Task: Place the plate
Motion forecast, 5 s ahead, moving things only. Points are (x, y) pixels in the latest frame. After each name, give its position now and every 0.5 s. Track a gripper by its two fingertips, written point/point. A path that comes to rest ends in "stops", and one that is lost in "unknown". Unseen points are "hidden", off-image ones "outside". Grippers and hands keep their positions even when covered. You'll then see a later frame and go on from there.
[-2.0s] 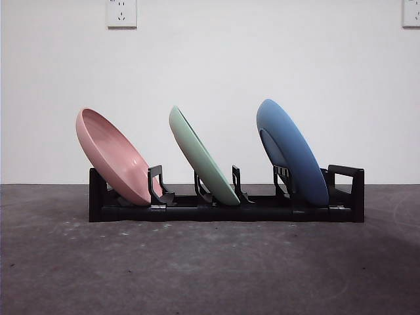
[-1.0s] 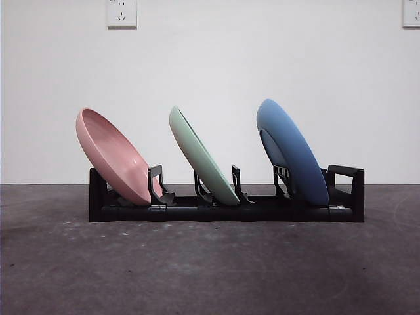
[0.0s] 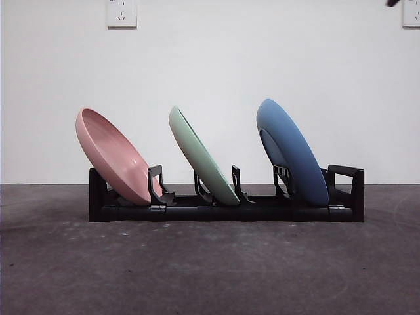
blue plate: (293, 152) (293, 152) (293, 152) (292, 152) (288, 134) (281, 67) (289, 15) (289, 0) (265, 131) (215, 227) (210, 235)
right gripper: (348, 0)/(388, 6) (336, 35)/(387, 71) (257, 66)/(289, 87) (251, 96)/(271, 105) (257, 108)/(262, 108) outside outside outside (227, 131)/(232, 123) (179, 250)/(183, 239) (182, 261)/(187, 248)

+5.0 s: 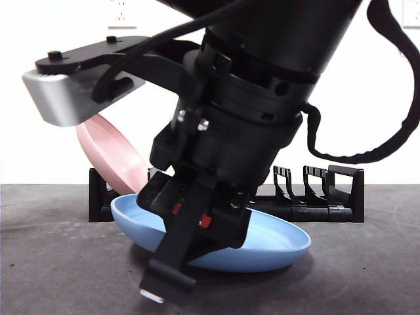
blue plate: (210, 234) (202, 247) stops
pink plate: (118, 157) (118, 157) (118, 157) (118, 157) (118, 157) (118, 157) (118, 157) (118, 156) (112, 144) (102, 103) (92, 86)
left gripper: outside outside outside outside (50, 48)/(83, 33) (78, 86)/(106, 88) (83, 112)/(110, 117) (89, 118)/(96, 118) (82, 105)/(85, 105) (75, 64)/(78, 64) (64, 49)/(67, 49)
right gripper: (182, 260)/(186, 248) (182, 286)/(193, 253) (134, 104)/(182, 86) (353, 73)/(386, 76) (374, 69)/(411, 75) (371, 68)/(407, 75) (370, 68)/(407, 75) (371, 69)/(408, 76) stops

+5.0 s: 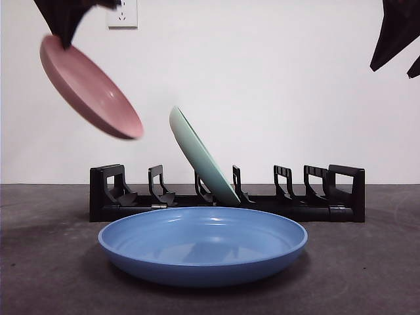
pink plate: (91, 88) (101, 33) (80, 29) (87, 63) (99, 130) (120, 181) (168, 217) (194, 231) (201, 236) stops
left gripper: (64, 49)/(67, 49) outside outside (9, 41)/(14, 37) (5, 113)/(11, 108) (28, 169)/(34, 164) (79, 204)/(85, 200) (104, 217)/(113, 210) (101, 190)/(117, 178) (46, 109)/(55, 105) (12, 62)/(17, 63)
right gripper: (373, 71)/(409, 77) (373, 72)/(410, 78) (373, 72)/(410, 79) (373, 73)/(410, 80) (374, 73)/(411, 80) (374, 73)/(411, 80) (374, 73)/(411, 80) (374, 73)/(411, 80) (365, 74)/(401, 83) (327, 78)/(362, 94) (263, 71)/(294, 92)

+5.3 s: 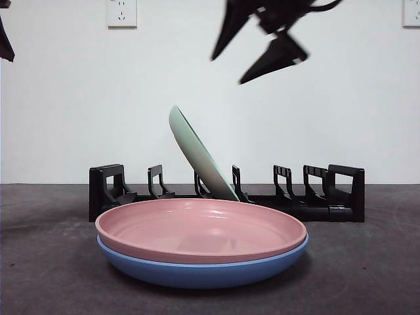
green plate: (203, 156) (203, 156) (203, 156) (201, 155) (197, 107) (189, 59) (180, 25) (178, 67) (180, 150) (195, 208) (193, 224)
left gripper: (8, 60)/(12, 61) (4, 68)/(8, 70) (2, 73)/(7, 74) stops
right gripper: (212, 60)/(240, 83) (176, 89)/(201, 110) (165, 106)/(183, 116) (165, 108)/(172, 110) (164, 58)/(169, 58) outside outside outside (145, 142)/(150, 135) (168, 226)/(173, 211) (163, 275)/(176, 234)

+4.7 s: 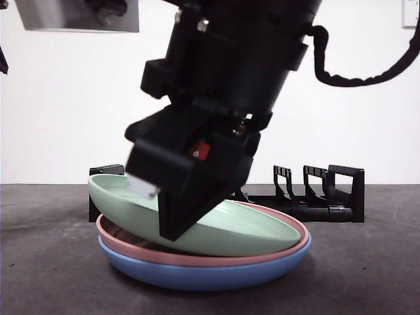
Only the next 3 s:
blue plate: (205, 251) (196, 253) stops
pink plate: (203, 238) (194, 240) stops
green plate: (194, 217) (192, 228) stops
right gripper: (169, 240)/(175, 224) (162, 293)/(179, 237) (248, 155)/(259, 130) (351, 89)/(357, 84) (419, 75)/(419, 79) outside outside

